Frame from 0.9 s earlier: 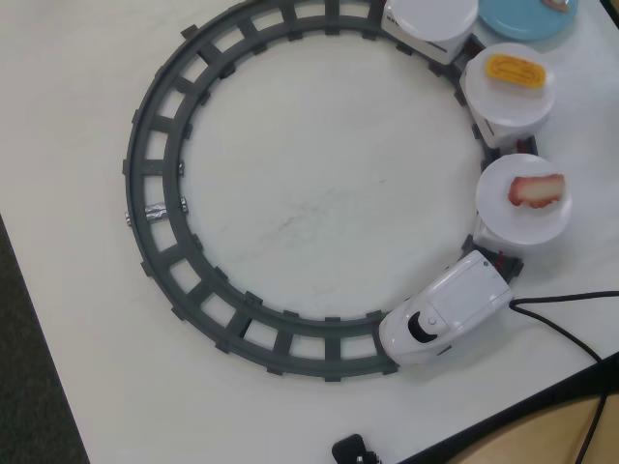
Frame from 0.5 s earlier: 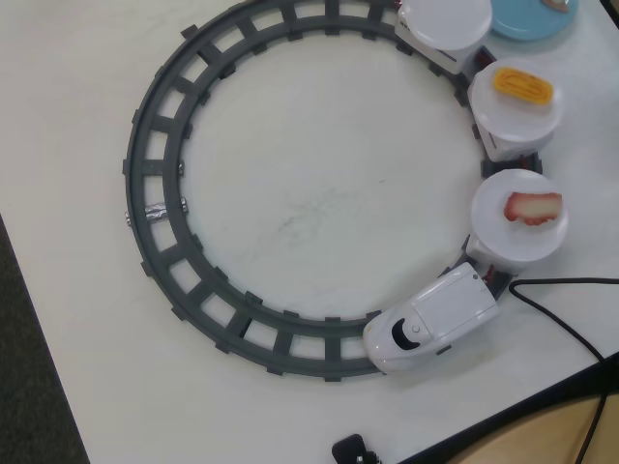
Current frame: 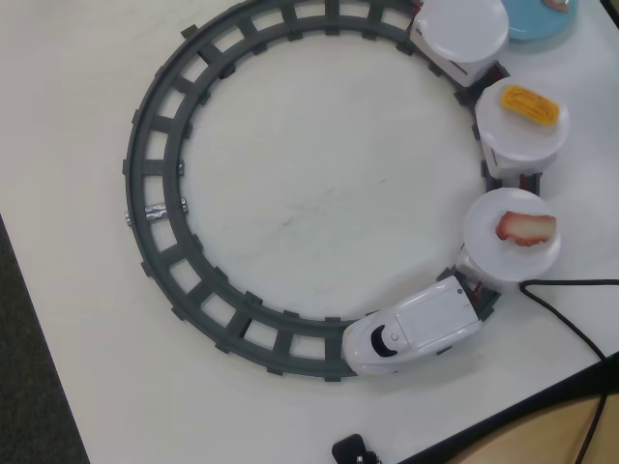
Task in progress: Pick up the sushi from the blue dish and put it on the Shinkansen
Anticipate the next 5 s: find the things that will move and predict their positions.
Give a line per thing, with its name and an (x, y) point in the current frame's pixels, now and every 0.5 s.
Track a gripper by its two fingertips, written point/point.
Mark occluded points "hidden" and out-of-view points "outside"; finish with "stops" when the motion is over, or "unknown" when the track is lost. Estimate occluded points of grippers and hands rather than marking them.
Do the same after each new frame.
orange and white shrimp sushi: (554, 1) (554, 1) (554, 1) hidden hidden hidden hidden (509, 171) (510, 178) (506, 192) (499, 208)
white toy Shinkansen engine: (412, 328) (390, 335) (367, 340) (342, 343) (321, 342) (300, 342) (279, 338) (257, 331) (239, 323) (221, 311) (206, 297)
red and white octopus sushi: (526, 229) (516, 249) (503, 269) (488, 287) (471, 301) (453, 315) (433, 327) (410, 337) (387, 345) (362, 349) (337, 350)
yellow egg sushi: (529, 105) (534, 127) (537, 149) (536, 170) (531, 190) (527, 210) (520, 230) (508, 251) (496, 269) (480, 287) (463, 303)
train car with white plate: (511, 237) (499, 256) (486, 274) (471, 290) (454, 302) (436, 315) (417, 326) (395, 335) (374, 341) (351, 343) (328, 344)
train car with white plate: (521, 125) (525, 144) (527, 164) (525, 185) (520, 203) (515, 222) (507, 241) (496, 260) (483, 278) (467, 293) (450, 307)
train car with white plate: (460, 32) (476, 44) (489, 61) (501, 76) (509, 94) (517, 111) (523, 130) (526, 150) (527, 169) (525, 189) (521, 209)
white gripper: outside outside outside outside outside outside outside (512, 164)/(518, 190) (512, 170)/(518, 195) (513, 171)/(525, 213) (551, 141)/(565, 196)

